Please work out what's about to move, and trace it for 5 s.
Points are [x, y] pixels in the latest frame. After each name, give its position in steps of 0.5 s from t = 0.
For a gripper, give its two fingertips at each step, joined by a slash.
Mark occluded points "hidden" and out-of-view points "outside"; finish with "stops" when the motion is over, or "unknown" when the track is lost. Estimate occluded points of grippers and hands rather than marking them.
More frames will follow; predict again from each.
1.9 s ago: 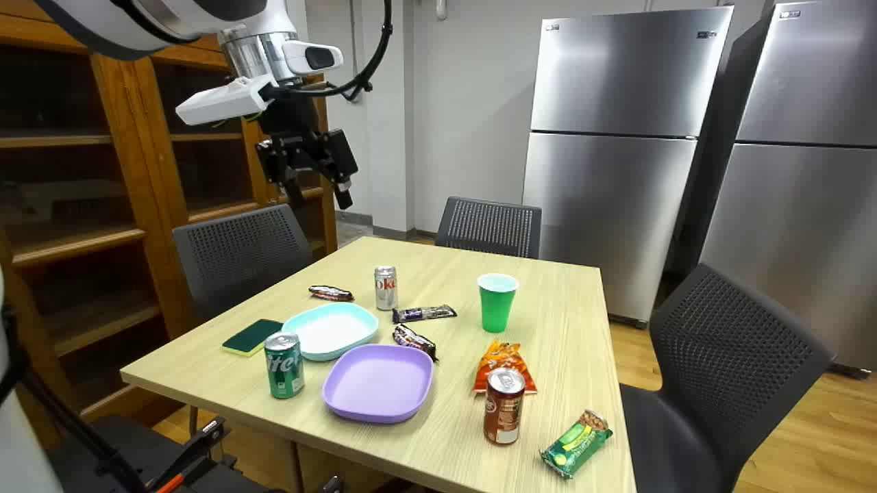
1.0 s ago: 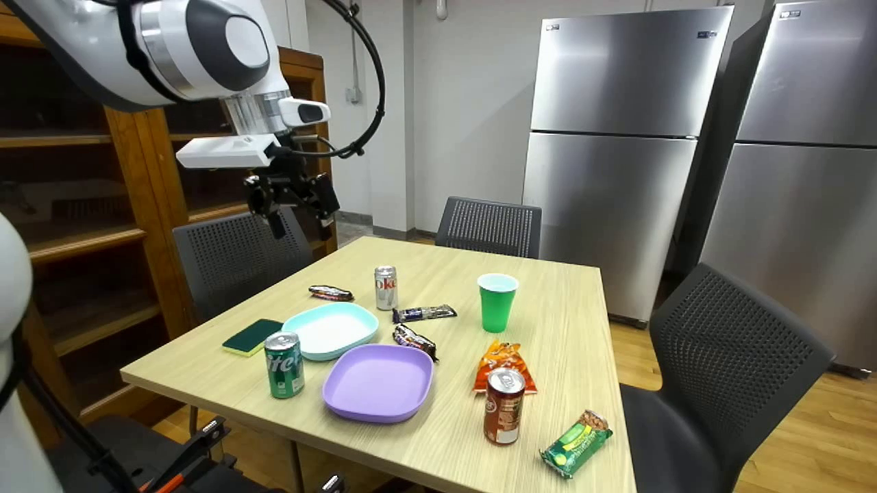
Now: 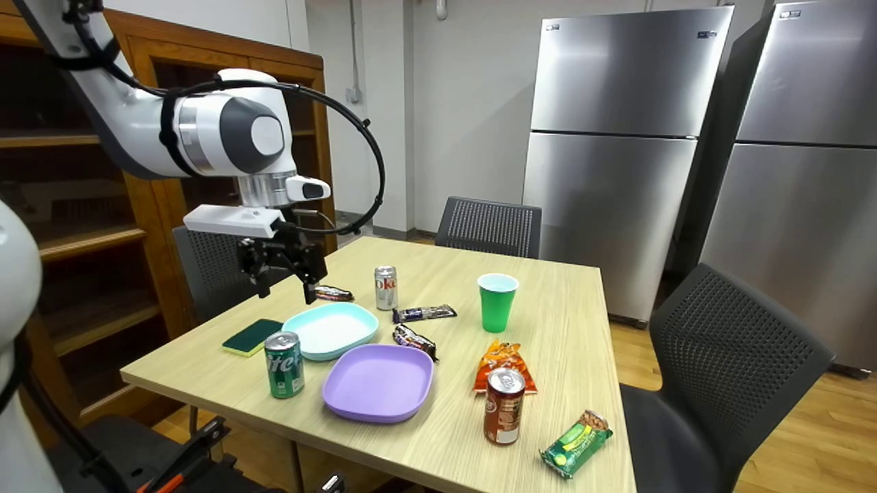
gripper: [311, 299]/[266, 295] [307, 319]/[262, 314] [304, 334]/[259, 328] [299, 349]/[254, 343] stops

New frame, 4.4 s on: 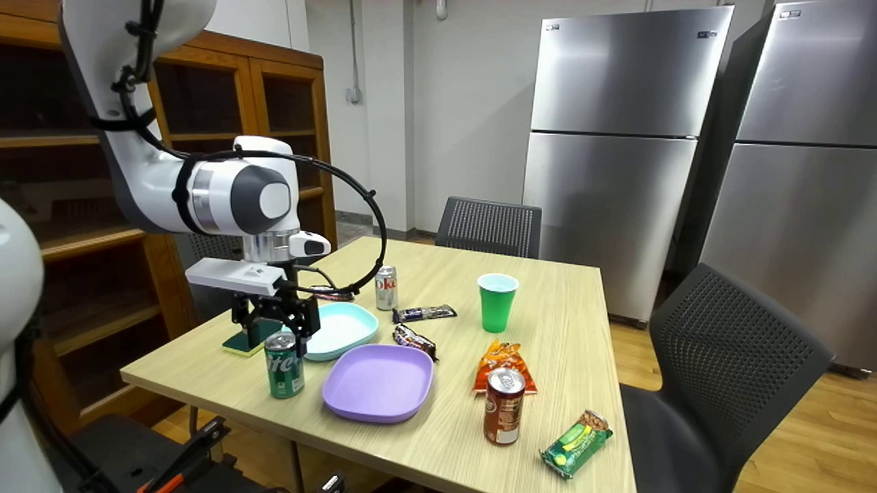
green Sprite can: [285, 366] [284, 365] [282, 365] [281, 364] [285, 357] [296, 342] [313, 317] [319, 307] [311, 309] [303, 316] [304, 319]
gripper: [301, 352]/[255, 346] [302, 352]/[257, 345] [298, 354]/[263, 348] [297, 354]/[267, 350] [297, 352]/[268, 347] [310, 334]/[282, 329] [328, 311]/[302, 304] [334, 297]/[309, 291] [325, 302]/[300, 297] [317, 307]/[291, 303] [317, 310]/[292, 306]

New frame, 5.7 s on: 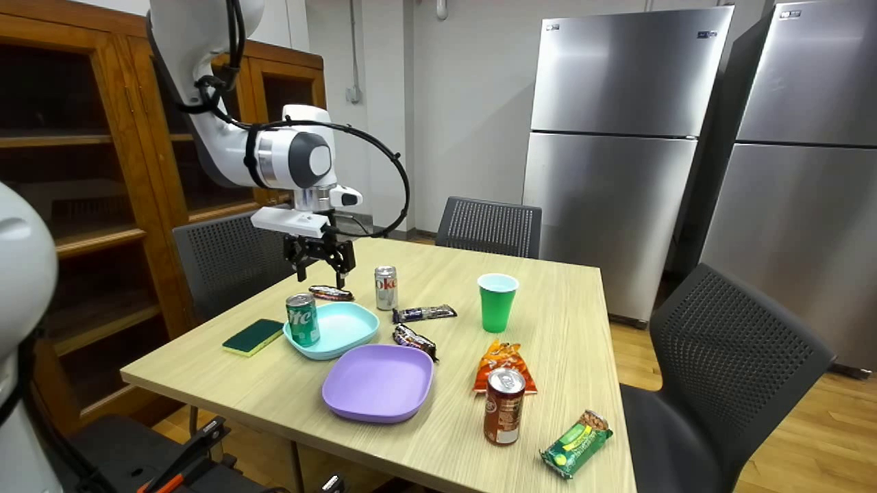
silver Diet Coke can: [386, 288] [386, 288] [386, 288] [386, 288] [386, 288] [384, 288] [383, 286] [376, 281] [356, 287] [337, 294] [336, 299]
gripper: [340, 286]/[303, 280] [369, 274]/[335, 268] [386, 275]/[353, 269] [393, 279]/[362, 274] [397, 281]/[368, 276] [395, 281]/[373, 277] [396, 281]/[377, 278] [389, 271]/[368, 268] [362, 273]/[340, 270] [350, 285]/[326, 282] [349, 291]/[326, 288]

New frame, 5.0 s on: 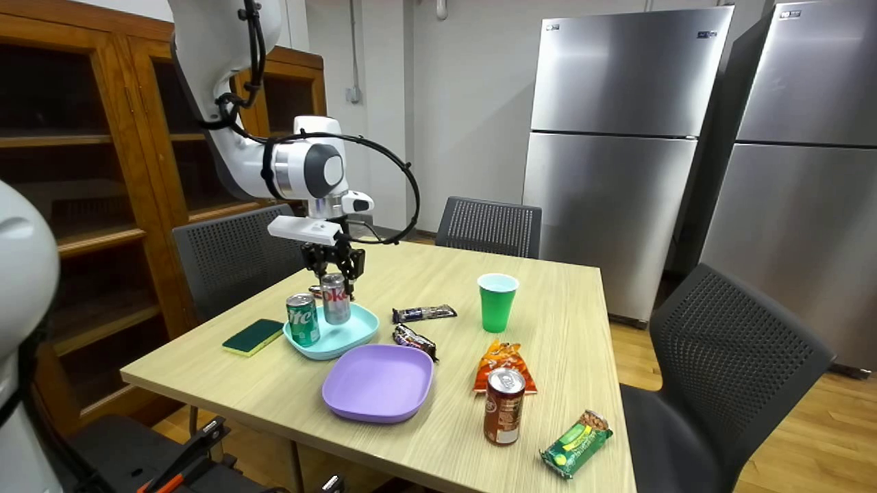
gripper: [349, 291]/[326, 288] [350, 295]/[326, 292] [350, 298]/[325, 294] [348, 281]/[312, 277] [363, 262]/[325, 257] [406, 285]/[373, 269] [429, 305]/[398, 285] [427, 305]/[396, 285] [441, 310]/[410, 288] [482, 328]/[453, 301] [504, 349]/[484, 318]

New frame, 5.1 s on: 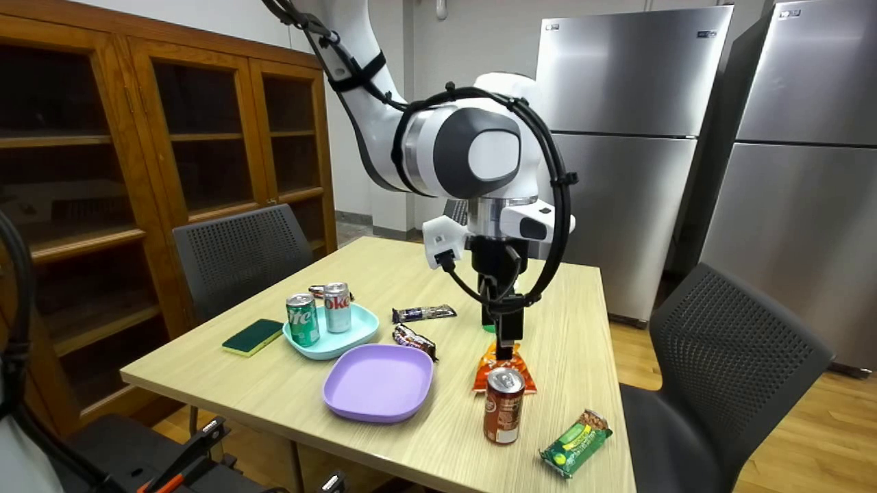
maroon Dr Pepper can: [503, 405] [503, 405] [503, 405] [503, 405] [503, 405] [503, 405] [503, 401] [496, 382] [476, 336] [439, 306] [400, 295]
gripper: [506, 359]/[488, 327] [509, 387]/[497, 352] [510, 403]/[500, 367] [514, 406]/[505, 369] [510, 406]/[503, 370] [509, 406]/[503, 373] [510, 403]/[506, 379] [505, 385]/[497, 362] [487, 331]/[477, 313] [449, 303]/[440, 287] [406, 289]/[398, 275]

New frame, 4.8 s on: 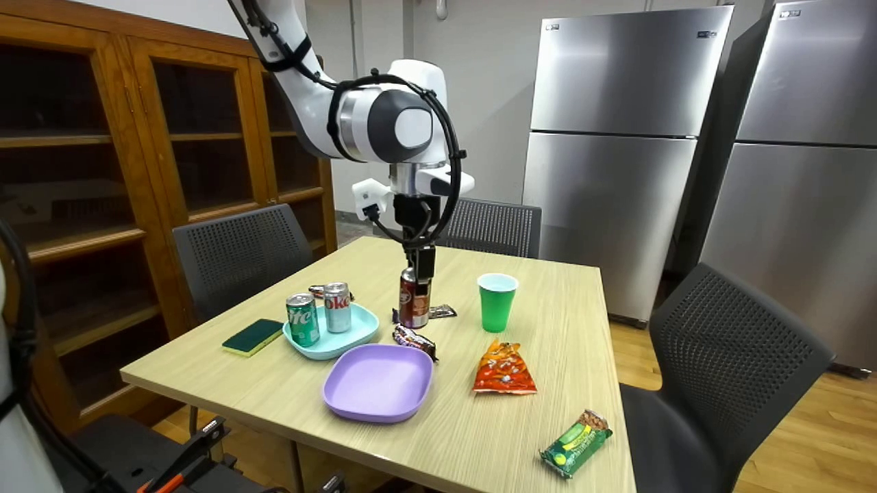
maroon Dr Pepper can: [414, 297] [379, 292] [366, 295] [362, 298] [359, 304] [358, 311] stops
gripper: [423, 294]/[414, 280] [386, 287]/[378, 273] [371, 292]/[364, 278] [368, 295]/[361, 282] [365, 299]/[359, 286] [363, 307]/[357, 293] [363, 306]/[354, 287] [362, 296]/[352, 277] [368, 281]/[357, 262] stops

